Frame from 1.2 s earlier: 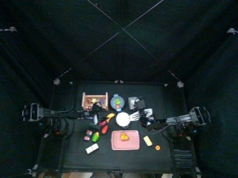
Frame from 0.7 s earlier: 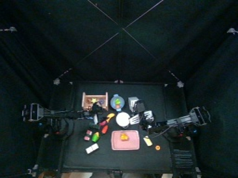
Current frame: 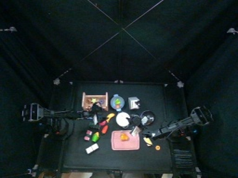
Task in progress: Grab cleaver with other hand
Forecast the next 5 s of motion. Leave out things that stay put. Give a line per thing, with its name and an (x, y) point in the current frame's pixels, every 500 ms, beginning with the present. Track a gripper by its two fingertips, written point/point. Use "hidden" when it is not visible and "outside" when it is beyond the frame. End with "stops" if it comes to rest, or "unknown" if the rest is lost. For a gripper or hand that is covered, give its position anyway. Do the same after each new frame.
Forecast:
toy cleaver: (131, 119) (132, 123) (130, 126) (127, 130) (127, 131) (127, 131) (127, 130) (127, 130) (126, 131) (125, 131) (124, 130)
left gripper: (99, 124)/(99, 115) (99, 126)/(99, 116) (104, 129)/(106, 119) (111, 132)/(113, 122) (117, 133)/(119, 126) (119, 131)/(120, 129) (119, 130)/(119, 128) (119, 130)/(119, 129) (118, 131)/(118, 129) (117, 131)/(117, 129) (116, 130)/(116, 129)
right gripper: (132, 121)/(133, 120) (133, 124)/(134, 123) (132, 127)/(133, 126) (131, 131)/(131, 129) (130, 132)/(130, 130) (129, 132)/(130, 130) (130, 131)/(130, 129) (132, 133)/(133, 127) (134, 134)/(136, 124) (137, 132)/(140, 122) (138, 131)/(140, 122)

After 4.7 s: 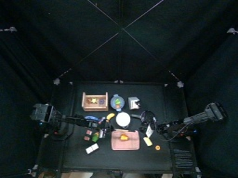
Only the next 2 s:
right gripper: (139, 130)/(142, 122) (138, 131)/(139, 122) (134, 134)/(135, 124) (131, 133)/(132, 123) (130, 131)/(131, 122)

